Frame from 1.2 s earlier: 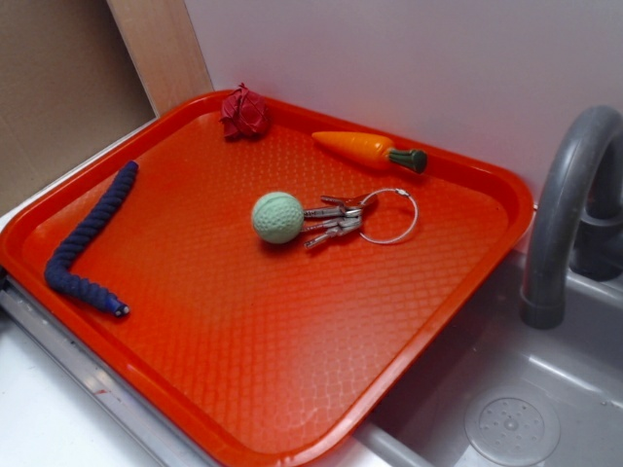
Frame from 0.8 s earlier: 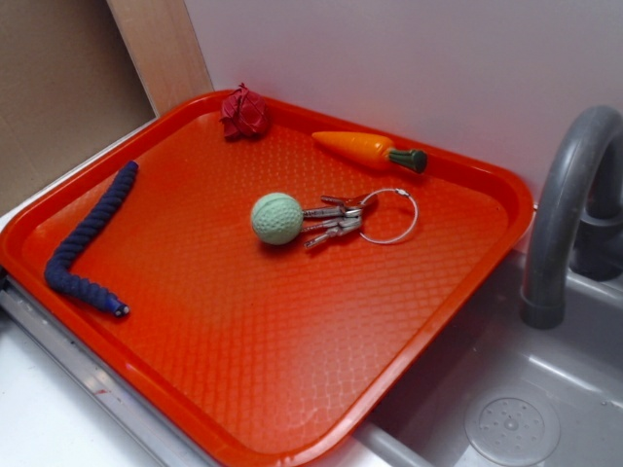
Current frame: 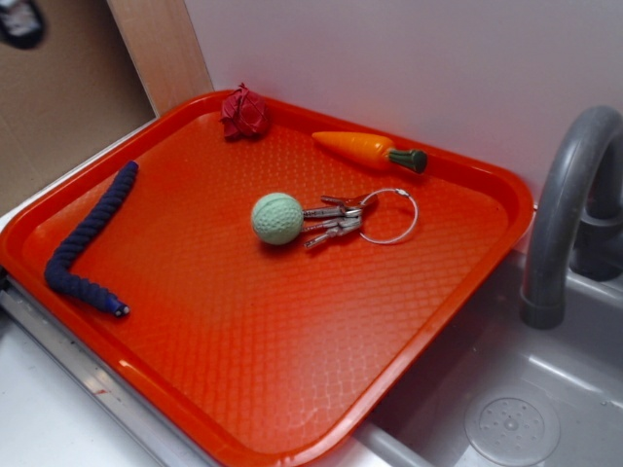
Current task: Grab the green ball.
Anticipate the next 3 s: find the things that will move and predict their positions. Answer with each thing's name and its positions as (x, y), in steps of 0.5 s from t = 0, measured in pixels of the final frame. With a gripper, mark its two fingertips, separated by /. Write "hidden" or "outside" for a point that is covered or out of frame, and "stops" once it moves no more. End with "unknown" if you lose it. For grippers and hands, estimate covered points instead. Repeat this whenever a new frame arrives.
green ball: (277, 218) (275, 219) (272, 219) (269, 220) (267, 217) (267, 211) (255, 186)
robot's right gripper: (5, 23)/(40, 32) (157, 85)/(207, 97) (232, 151)/(287, 173) (252, 196)/(307, 225) (233, 213)/(285, 240) (246, 222)/(280, 241) (193, 146)/(219, 159)

